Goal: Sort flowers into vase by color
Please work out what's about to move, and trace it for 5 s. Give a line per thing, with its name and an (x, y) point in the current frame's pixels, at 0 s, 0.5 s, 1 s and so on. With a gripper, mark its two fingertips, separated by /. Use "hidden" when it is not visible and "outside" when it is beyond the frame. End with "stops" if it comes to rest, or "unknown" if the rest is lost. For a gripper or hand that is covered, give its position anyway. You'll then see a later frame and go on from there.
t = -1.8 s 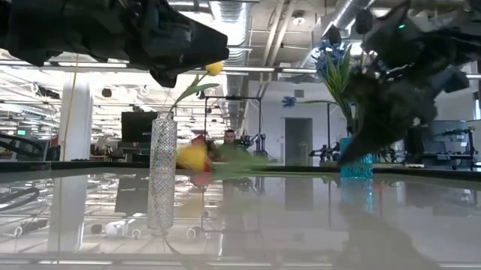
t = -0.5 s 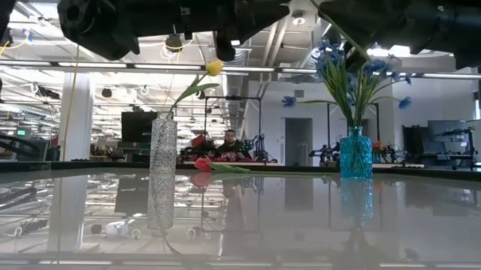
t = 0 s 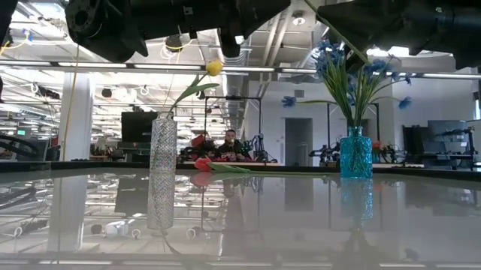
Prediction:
yellow tulip: (312, 6) (312, 6) (310, 6) (231, 21) (168, 35) (164, 41) (164, 50) (166, 66) (169, 75) (173, 76) (176, 77)
robot's left gripper: outside outside outside (253, 3)/(253, 3) (167, 29)/(167, 29) (168, 39)/(168, 39) (168, 45)/(168, 45) (163, 82)/(163, 82) (160, 99)/(166, 97) (143, 81)/(148, 76) (74, 42)/(62, 18)
robot's right gripper: (319, 14)/(319, 14) (319, 14)/(319, 15) (321, 10)/(317, 18) (325, 17)/(314, 37) (320, 32)/(310, 51) (322, 46)/(312, 63) (316, 50)/(308, 66) (317, 51)/(309, 67) (317, 49)/(309, 67) (326, 41)/(315, 61) (331, 50)/(318, 69)

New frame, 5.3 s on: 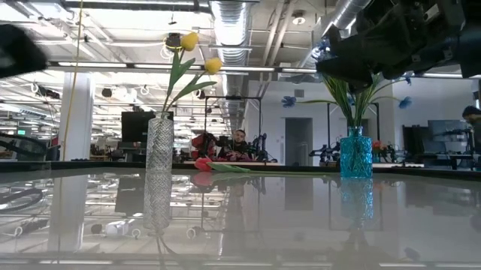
red tulip: hidden hidden hidden (49, 83) (83, 86) (91, 85) (110, 53) (234, 17) (303, 6) (297, 7) (293, 7)
robot's left gripper: outside outside outside (127, 74)/(127, 74) (186, 92)/(186, 92) (197, 85)/(197, 85) (199, 81)/(200, 79) (222, 34)/(224, 28) outside outside outside
robot's right gripper: (331, 51)/(317, 68) (325, 55)/(314, 71) (328, 71)/(317, 84) (326, 27)/(310, 41) (256, 73)/(252, 55) (239, 106)/(235, 87) (243, 98)/(242, 97) (287, 14)/(286, 15) outside outside outside

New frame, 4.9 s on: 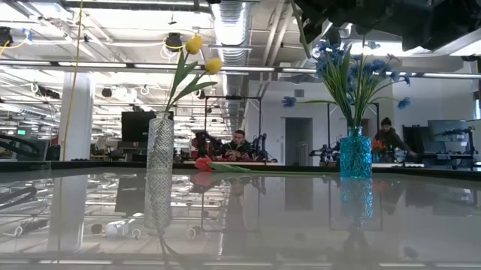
red tulip: (295, 8) (286, 4) (182, 12) (155, 36) (157, 47) (164, 68) (171, 77) stops
robot's left gripper: outside outside (170, 2)/(170, 2) (154, 38)/(154, 38) (158, 48)/(158, 48) (166, 84)/(167, 84) (158, 96)/(165, 95) (152, 97)/(157, 90) (150, 95)/(155, 90) (148, 89)/(152, 84) (147, 88)/(152, 83)
robot's right gripper: outside outside/(277, 6) (314, 22)/(294, 42) (317, 19)/(296, 41) (316, 20)/(296, 42) (320, 31)/(299, 51) (324, 45)/(303, 63) (266, 107)/(263, 116) (229, 140)/(238, 137) (234, 164)/(242, 159) (249, 167)/(256, 163)

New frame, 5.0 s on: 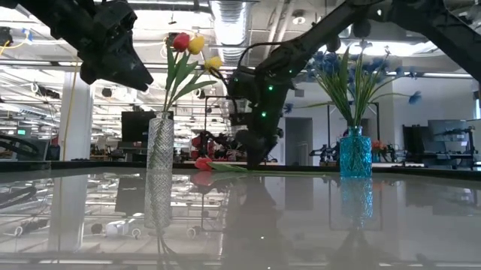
red tulip: (237, 168) (237, 168) (243, 168) (256, 163) (237, 90) (252, 15) (247, 19) (243, 19) (242, 19) (209, 23) (167, 29)
robot's left gripper: (147, 88)/(152, 83) (146, 85)/(150, 80) (146, 85)/(150, 80) (139, 85)/(142, 78) (129, 84)/(130, 76) (235, 70)/(241, 56) (265, 74)/(266, 59) (271, 46)/(273, 33) (256, 43)/(257, 41) (246, 36)/(246, 36) (173, 26)/(174, 26)
robot's right gripper: (249, 167)/(256, 163) (264, 176)/(267, 174) (262, 170)/(262, 170) (284, 158)/(284, 158) (273, 103)/(273, 103) (251, 1)/(251, 1) (246, 12)/(246, 12) (244, 18)/(244, 19) (244, 16)/(243, 18) (247, 13)/(242, 30) (263, 38)/(255, 58)

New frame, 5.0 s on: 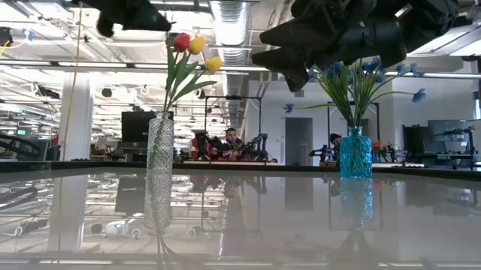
red tulip: (167, 29) (166, 38) (164, 48) (163, 59) (161, 71) (162, 79) (168, 79) stops
robot's left gripper: (173, 26)/(174, 26) (157, 41)/(157, 41) (165, 56)/(165, 56) (165, 78)/(165, 78) (158, 99)/(159, 99) (157, 98)/(162, 96) (152, 92)/(156, 88) (146, 72)/(147, 66) (146, 76)/(146, 71) (142, 61)/(142, 61) (131, 72)/(131, 72)
robot's right gripper: (263, 38)/(255, 58) (267, 48)/(258, 66) (269, 55)/(260, 73) (270, 58)/(261, 76) (272, 58)/(263, 76) (275, 66)/(266, 85) (303, 40)/(292, 63) (331, 28)/(319, 47) (330, 83)/(327, 88) (340, 104)/(340, 104) (355, 89)/(355, 89)

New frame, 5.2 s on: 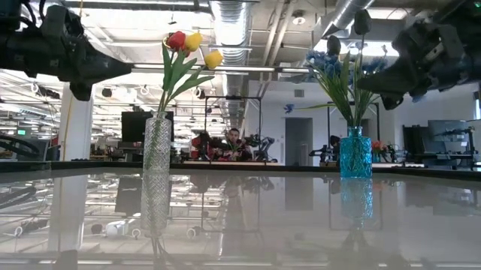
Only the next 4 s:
robot's left gripper: (130, 70)/(130, 70) (129, 72)/(129, 72) (128, 69)/(128, 69) (126, 77)/(126, 77) (123, 92)/(123, 92) stops
robot's right gripper: (357, 83)/(357, 84) (363, 100)/(363, 100) (373, 92)/(372, 92) (376, 96)/(376, 97) stops

